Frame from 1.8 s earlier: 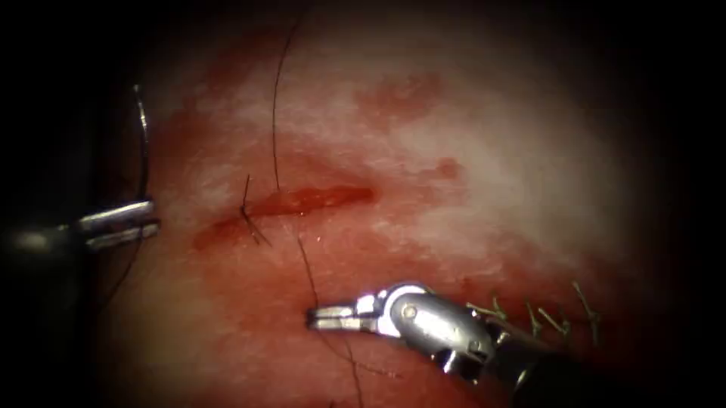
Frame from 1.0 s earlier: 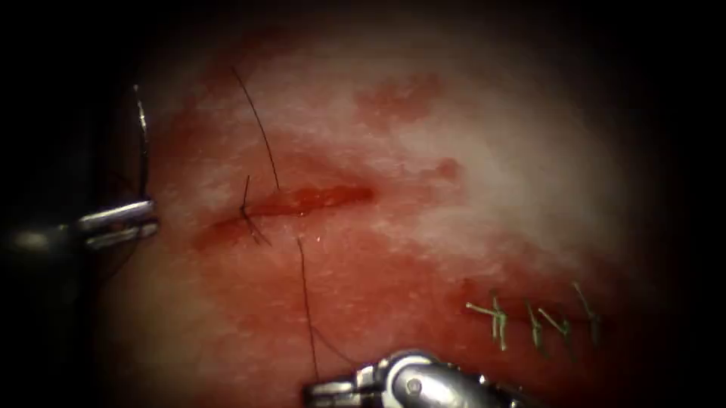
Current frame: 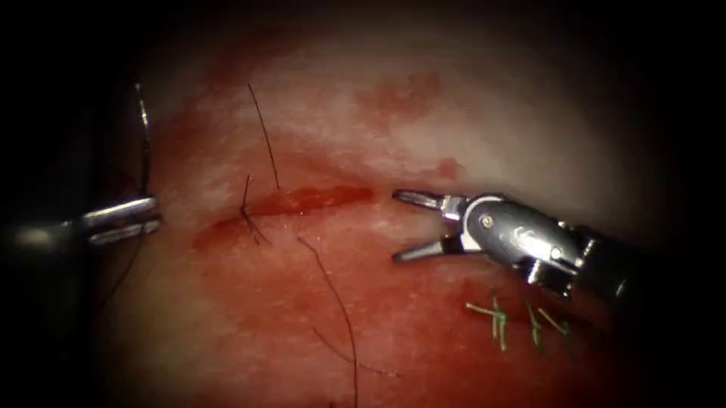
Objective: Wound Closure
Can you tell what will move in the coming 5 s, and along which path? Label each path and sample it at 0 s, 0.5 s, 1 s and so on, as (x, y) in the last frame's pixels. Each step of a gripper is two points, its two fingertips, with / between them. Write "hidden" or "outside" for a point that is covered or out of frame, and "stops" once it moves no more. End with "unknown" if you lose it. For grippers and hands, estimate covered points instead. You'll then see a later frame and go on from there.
curved suture needle: (146, 154) (147, 155) (147, 156) (146, 155) (145, 152) (147, 147) (169, 121) (190, 96) (206, 73) (206, 64) (206, 55)
long black suture thread: (326, 278) (327, 278) (328, 278) (336, 278) (341, 278) (334, 278) (312, 288) (290, 298) (271, 305) (266, 301) (261, 298)
left gripper: (155, 202)/(161, 224) (157, 203)/(162, 225) (158, 204)/(162, 226) (158, 202)/(162, 224) (155, 198)/(161, 219) (158, 189)/(163, 207) (164, 153)/(174, 190) (171, 116)/(184, 172) (183, 103)/(198, 173) (218, 180)/(226, 250) (252, 257)/(254, 327)
right gripper: (394, 195)/(394, 257) (333, 154)/(328, 198) (272, 112)/(262, 138) (250, 118)/(247, 126) (251, 139)/(248, 146) (244, 142)/(242, 150) (267, 145)/(265, 169) (290, 148)/(288, 188) (310, 152)/(308, 205) (318, 158)/(317, 211) (325, 163)/(326, 217)

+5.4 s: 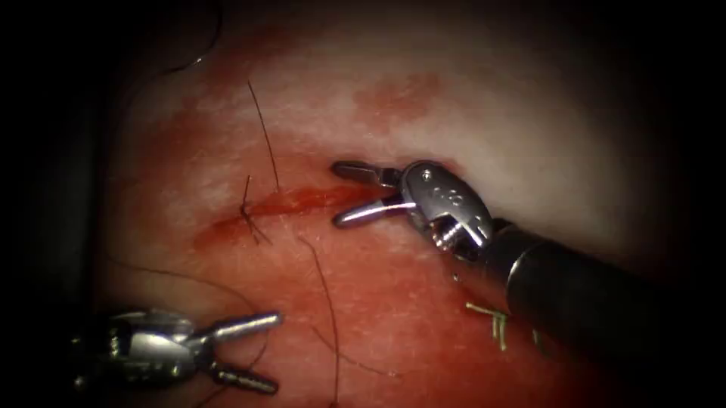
long black suture thread: (258, 295) (303, 277) (330, 266) (331, 266) (331, 266) (326, 261) (321, 256) (315, 250) (318, 254) (320, 257) (322, 261)
left gripper: (280, 318)/(277, 389) outside outside outside (187, 257)/(204, 337) outside outside outside outside outside (288, 280)/(277, 335)
right gripper: (331, 168)/(334, 222) (327, 169)/(329, 224) (325, 172)/(326, 226) (325, 175)/(326, 230) (326, 179)/(327, 233) (324, 180)/(326, 234) (323, 181)/(324, 235) (321, 181)/(323, 236) (316, 184)/(319, 239) (311, 187)/(314, 243) (306, 190)/(310, 246)

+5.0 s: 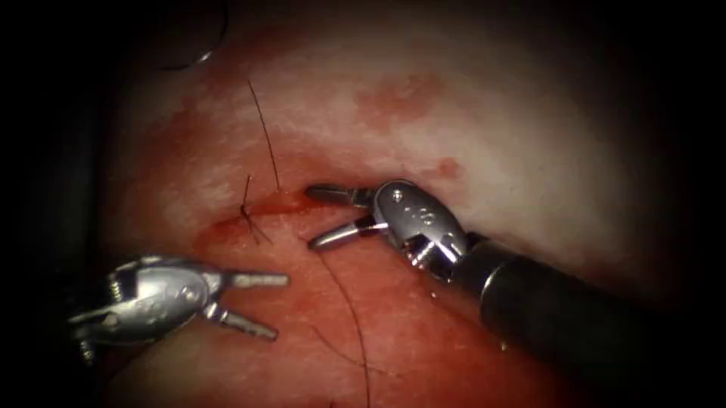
long black suture thread: (322, 261) (272, 291) (276, 296) (277, 293) (272, 282) (268, 272) (256, 270) (244, 268) (233, 266) (228, 263) (227, 255)
left gripper: (288, 280)/(277, 335) (316, 326)/(302, 394) (326, 311)/(313, 377) (312, 257)/(302, 324) (313, 245)/(304, 309) (313, 232)/(305, 295) (270, 211)/(261, 279) (227, 190)/(217, 263) (184, 169)/(174, 247) (233, 130)/(232, 204) (266, 105)/(270, 177)
right gripper: (306, 190)/(310, 246) (314, 191)/(317, 246) (327, 187)/(332, 248) (326, 191)/(332, 254) (278, 214)/(283, 270) (230, 237)/(234, 286) (234, 247)/(236, 283) (237, 257)/(239, 281) (240, 267)/(242, 279) (226, 261)/(233, 311) (223, 253)/(235, 323)

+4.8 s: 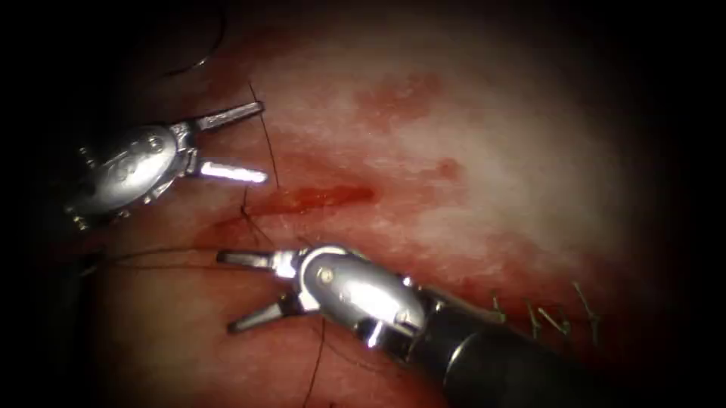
long black suture thread: (225, 261) (231, 245) (238, 230) (229, 221) (235, 227) (238, 235) (218, 245) (216, 250) (230, 248) (229, 249) (235, 255)
left gripper: (263, 107)/(267, 178) (271, 102)/(274, 175) (279, 98)/(282, 173) (292, 97)/(294, 173) (365, 112)/(367, 185) (392, 116)/(399, 185) (318, 251)/(293, 310) (255, 306)/(212, 360) (253, 247)/(220, 309) (279, 230)/(262, 304) (280, 258)/(275, 331)
right gripper: (218, 257)/(228, 330) (231, 246)/(245, 313) (244, 235)/(263, 297) (235, 229)/(258, 284) (236, 231)/(258, 284) (236, 239)/(258, 291) (245, 235)/(268, 287) (275, 233)/(292, 291) (350, 243)/(356, 311) (406, 255)/(410, 322) (388, 260)/(392, 325)

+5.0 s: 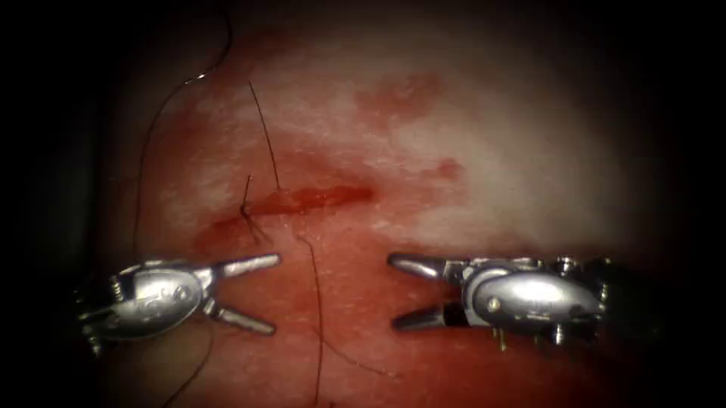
long black suture thread: (235, 255) (234, 252) (233, 252) (230, 252) (229, 249) (229, 247) (230, 247) (237, 245) (246, 243) (262, 239) (264, 235)
left gripper: (280, 258)/(275, 331) (313, 329)/(310, 377) (353, 363)/(347, 406) (362, 384)/(355, 406) (349, 362)/(348, 372) (349, 322)/(347, 333) (346, 307)/(344, 320) (333, 279)/(320, 345) (325, 263)/(308, 364) (348, 292)/(342, 357) (361, 284)/(355, 349)
right gripper: (388, 260)/(392, 325) (385, 264)/(389, 328) (383, 271)/(387, 332) (379, 273)/(383, 334) (363, 258)/(368, 322) (320, 221)/(327, 286) (301, 231)/(314, 292) (306, 237)/(314, 268) (316, 232)/(318, 240) (337, 183)/(338, 193) (337, 159)/(339, 169)

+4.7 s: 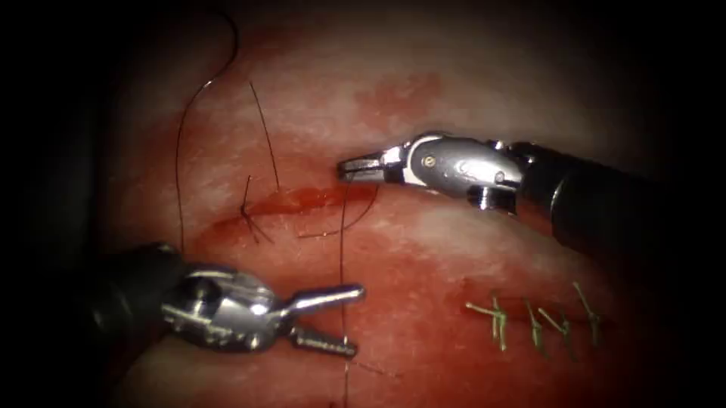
long black suture thread: (263, 236) (265, 234) (267, 233) (268, 232) (270, 231) (257, 233) (243, 229) (237, 220) (237, 218) (242, 213) (255, 217)
left gripper: (365, 292)/(356, 351) (358, 279)/(355, 347) (351, 266)/(353, 343) (357, 270)/(360, 328) (373, 290)/(373, 304) (315, 274)/(315, 286) (253, 244)/(253, 255) (244, 244)/(244, 255) (249, 251)/(249, 262) (262, 228)/(262, 239) (294, 225)/(294, 236)
right gripper: (338, 167)/(339, 177) (337, 155)/(338, 165) (336, 144)/(337, 154) (333, 139)/(334, 150) (327, 142)/(329, 153) (340, 162)/(342, 173) (344, 165)/(355, 231) (376, 137)/(379, 161) (332, 112)/(334, 122) (282, 138)/(285, 148) (271, 150)/(273, 161)

